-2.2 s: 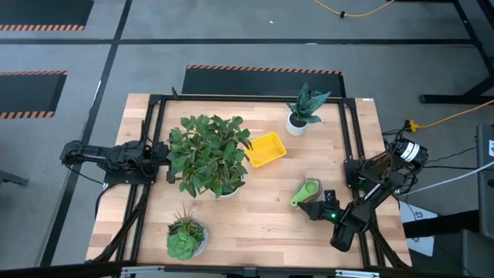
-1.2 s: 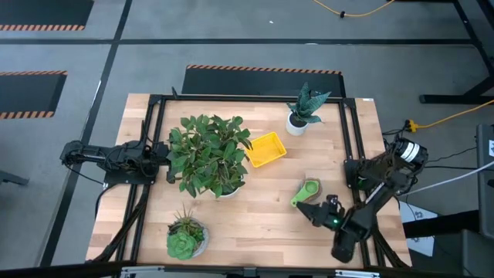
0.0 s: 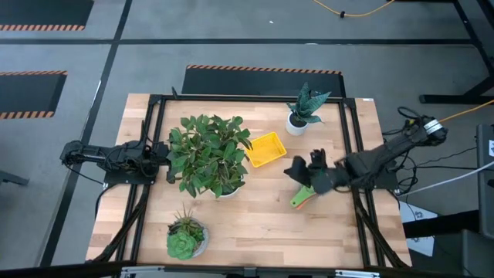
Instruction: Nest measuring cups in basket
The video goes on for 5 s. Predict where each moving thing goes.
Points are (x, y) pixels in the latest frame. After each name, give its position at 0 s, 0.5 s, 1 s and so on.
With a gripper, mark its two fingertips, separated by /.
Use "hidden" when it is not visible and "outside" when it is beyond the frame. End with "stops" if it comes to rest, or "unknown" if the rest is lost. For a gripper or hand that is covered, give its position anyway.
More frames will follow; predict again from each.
robot's right gripper: (285, 172)/(291, 176) (287, 176)/(295, 181) (286, 189)/(295, 193) (292, 203)/(302, 205) (283, 194)/(293, 197) (291, 206)/(301, 208) (293, 204)/(304, 205) (319, 203)/(331, 200) (333, 198)/(343, 195) (324, 202)/(332, 200) (318, 205)/(324, 204)

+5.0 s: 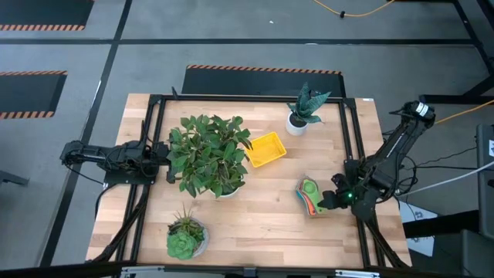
robot's right gripper: (318, 205)/(324, 204) (319, 203)/(325, 201) (318, 202)/(326, 199) (314, 205)/(322, 200) (308, 204)/(316, 200) (303, 205)/(311, 200) (299, 206)/(306, 201) (297, 205)/(304, 201) (298, 204)/(302, 202) (298, 202)/(302, 203) (297, 200)/(300, 198)

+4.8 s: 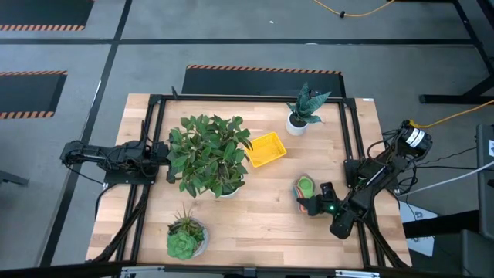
stack of colorful measuring cups: (305, 192) (303, 190) (303, 188) (295, 179) (288, 171) (279, 161) (271, 155) (265, 152) stops
robot's right gripper: (297, 199)/(301, 198) (298, 199)/(299, 199) (297, 197)/(298, 196) (295, 187)/(296, 187) (286, 182)/(287, 181) (273, 171)/(274, 170) (265, 162)/(266, 161) (263, 162)/(264, 162) stops

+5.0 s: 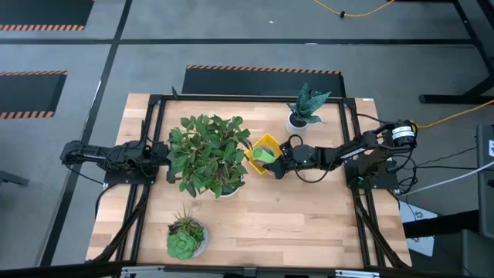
robot's right gripper: (263, 166)/(265, 164) (262, 166)/(266, 163) (262, 167)/(266, 164) (261, 164)/(265, 162) (261, 171)/(265, 168) (266, 184)/(267, 181) (263, 183)/(263, 179) (263, 172)/(260, 167) (272, 160)/(271, 158) (302, 151)/(302, 149) (317, 152)/(317, 150)

